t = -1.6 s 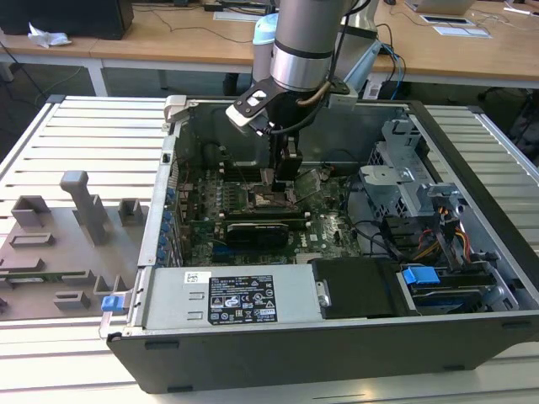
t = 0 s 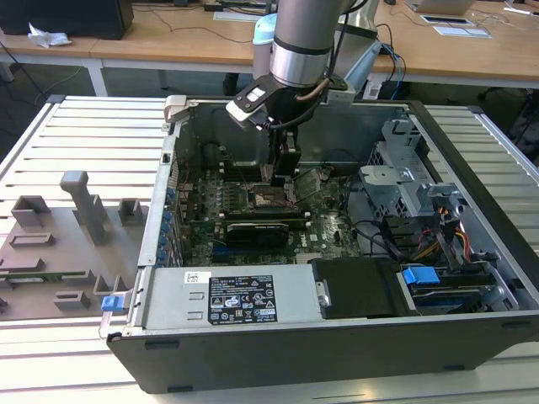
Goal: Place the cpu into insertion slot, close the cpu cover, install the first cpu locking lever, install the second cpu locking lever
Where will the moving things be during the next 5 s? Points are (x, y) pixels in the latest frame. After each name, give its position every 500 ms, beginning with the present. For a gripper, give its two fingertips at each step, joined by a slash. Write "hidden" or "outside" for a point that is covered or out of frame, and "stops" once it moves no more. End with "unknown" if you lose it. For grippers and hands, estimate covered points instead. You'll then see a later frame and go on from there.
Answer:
square cpu chip: (275, 173) (275, 174) (275, 175) (275, 176) (275, 177) (275, 177) (274, 179) (273, 182) (272, 186) (272, 188) (271, 190)
gripper: (277, 185)/(273, 168) (276, 186)/(273, 169) (276, 187)/(273, 171) (276, 188)/(273, 172) (276, 189)/(273, 173) (276, 190)/(273, 174) (276, 191)/(273, 175) (275, 194)/(272, 177) (273, 198)/(270, 181) (273, 201)/(270, 184) (271, 203)/(268, 186)

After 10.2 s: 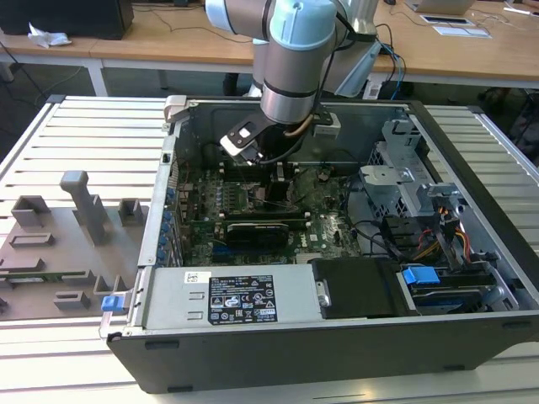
gripper: (269, 207)/(266, 188) (269, 207)/(266, 189) (269, 206)/(266, 189) (268, 205)/(266, 188) (268, 205)/(267, 188) (268, 206)/(266, 189) (267, 206)/(266, 189) (267, 207)/(266, 189) (268, 207)/(266, 187) (268, 202)/(266, 183) (268, 196)/(266, 183)

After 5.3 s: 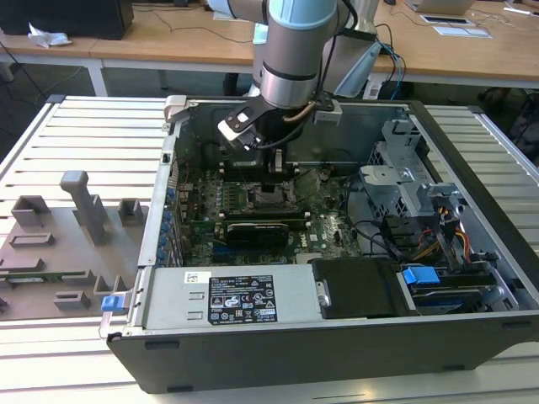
gripper: (267, 191)/(267, 185) (268, 180)/(268, 180) (269, 172)/(269, 172) (269, 168)/(269, 167) (269, 164)/(269, 164) (269, 164)/(269, 164) (269, 164)/(269, 164) (269, 164)/(269, 164) (270, 164)/(269, 164) (272, 165)/(272, 164) (278, 165)/(278, 165)

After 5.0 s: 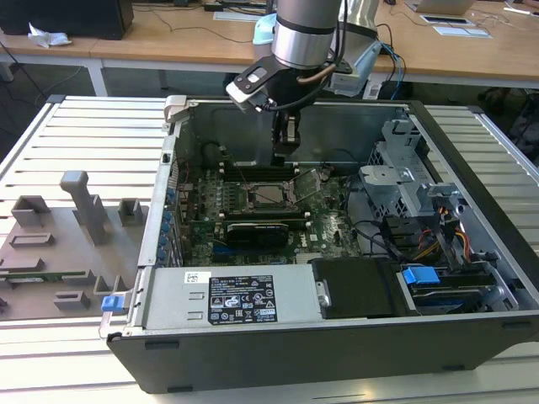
gripper: (278, 165)/(278, 165) (292, 166)/(291, 166) (303, 166)/(303, 166) (314, 166)/(314, 166) (328, 166)/(328, 166) (334, 166)/(334, 166) (334, 169)/(334, 169) (334, 172)/(334, 171) (333, 173)/(333, 173) stops

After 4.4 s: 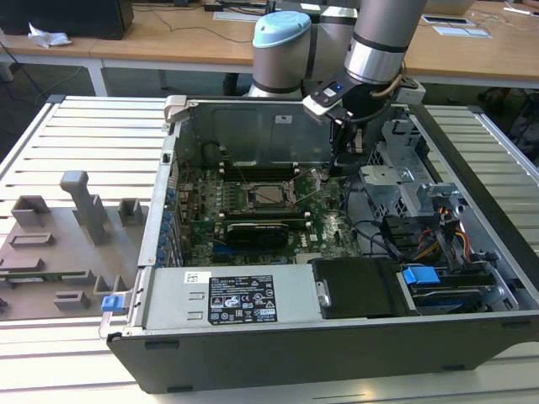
metal cpu cover frame: (306, 186) (306, 186) (306, 186) (306, 186) (306, 186) (305, 185) (303, 184) (299, 183) (296, 182) stops
gripper: (333, 174)/(333, 174) (333, 176)/(333, 176) (333, 177)/(333, 177) (332, 179)/(332, 179) (329, 180)/(329, 180) (327, 180)/(327, 180) (320, 180)/(320, 180) (314, 180)/(314, 180) (310, 180)/(310, 180) (307, 180)/(307, 180) (304, 180)/(304, 180)

